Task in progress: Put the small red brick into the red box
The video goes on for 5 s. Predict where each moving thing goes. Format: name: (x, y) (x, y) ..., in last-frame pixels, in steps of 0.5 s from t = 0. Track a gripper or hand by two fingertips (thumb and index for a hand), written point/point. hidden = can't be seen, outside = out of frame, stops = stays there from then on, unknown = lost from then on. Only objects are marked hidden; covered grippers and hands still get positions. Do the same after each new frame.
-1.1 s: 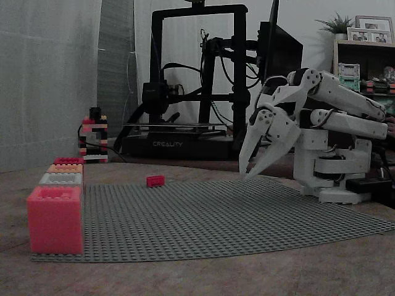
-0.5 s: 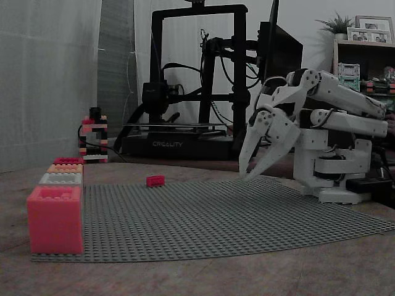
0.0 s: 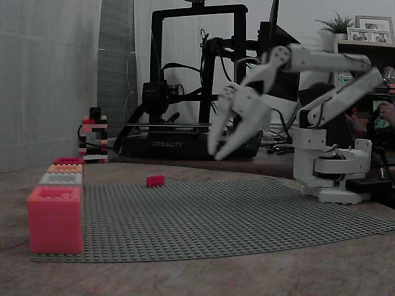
small red brick: (156, 181) (156, 181) (156, 181) (156, 181) (156, 181) (156, 181) (157, 182) (142, 159) (116, 138) (91, 143) (74, 146)
human hand: (380, 113)/(380, 106) (371, 105)/(372, 98) (364, 102)/(366, 95) (360, 102)/(363, 96) (359, 104)/(361, 97) (357, 105)/(360, 98) (356, 106)/(359, 99) (355, 106)/(357, 100) (353, 108)/(355, 101) (351, 111)/(351, 105) (349, 114)/(349, 108)
gripper: (217, 158)/(215, 157) (185, 159)/(175, 153) (175, 161)/(162, 156) (165, 164)/(152, 159) (164, 174)/(152, 170) (161, 178)/(149, 174) (160, 182)/(151, 179) (156, 175)/(153, 174) (111, 119)/(109, 117) (88, 140)/(86, 138) (72, 152)/(70, 150)

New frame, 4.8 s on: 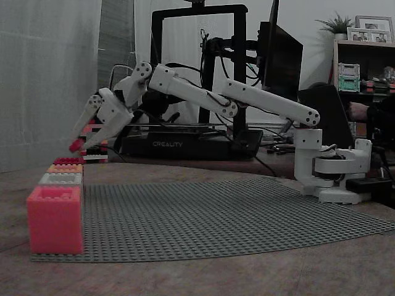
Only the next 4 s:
human hand: (349, 113)/(349, 107) (349, 114)/(349, 108) (349, 113)/(350, 107) (357, 102)/(359, 96) (381, 105)/(381, 99) (389, 121)/(389, 115) outside outside outside
gripper: (78, 150)/(75, 147) (70, 151)/(67, 148) (70, 154)/(65, 148) (79, 130)/(79, 130) (174, 123)/(174, 123) (239, 160)/(239, 160) (244, 175)/(244, 175) stops

